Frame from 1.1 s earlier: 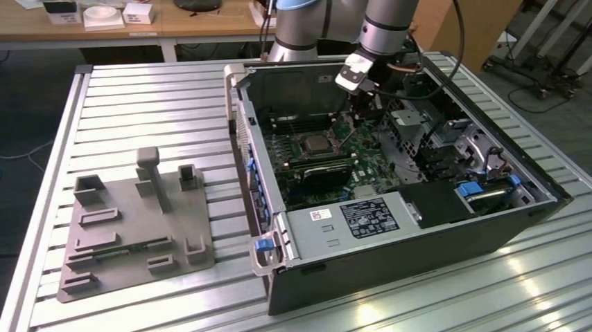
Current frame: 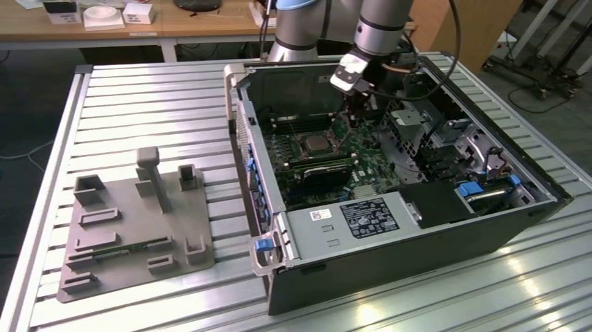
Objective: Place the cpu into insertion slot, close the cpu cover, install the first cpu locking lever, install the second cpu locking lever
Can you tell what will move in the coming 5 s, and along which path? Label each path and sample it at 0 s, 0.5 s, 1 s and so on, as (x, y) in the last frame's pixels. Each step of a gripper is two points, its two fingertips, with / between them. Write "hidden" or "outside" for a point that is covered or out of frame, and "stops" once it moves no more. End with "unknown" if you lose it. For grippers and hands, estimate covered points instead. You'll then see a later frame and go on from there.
metal cpu socket cover: (339, 132) (337, 132) (335, 131) (333, 131) (331, 131) (322, 137) (318, 141) stops
gripper: (350, 127)/(350, 127) (348, 127)/(348, 127) (345, 128)/(345, 128) (342, 128)/(342, 128) (341, 129)/(341, 129) (339, 129)/(339, 129) (337, 129)/(337, 129) (333, 130)/(333, 130) (327, 132)/(327, 132) (321, 134)/(321, 134) (315, 136)/(315, 136)

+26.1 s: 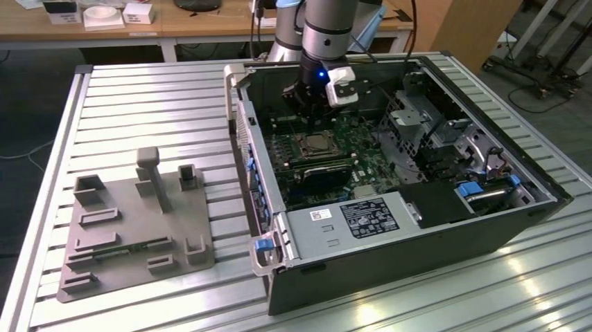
gripper: (311, 132)/(310, 132) (310, 130)/(310, 130) (310, 130)/(310, 130) (310, 130)/(310, 130) (310, 130)/(310, 130) (309, 130)/(309, 130) (305, 130)/(305, 130) (301, 130)/(301, 130) (296, 130)/(296, 130) stops

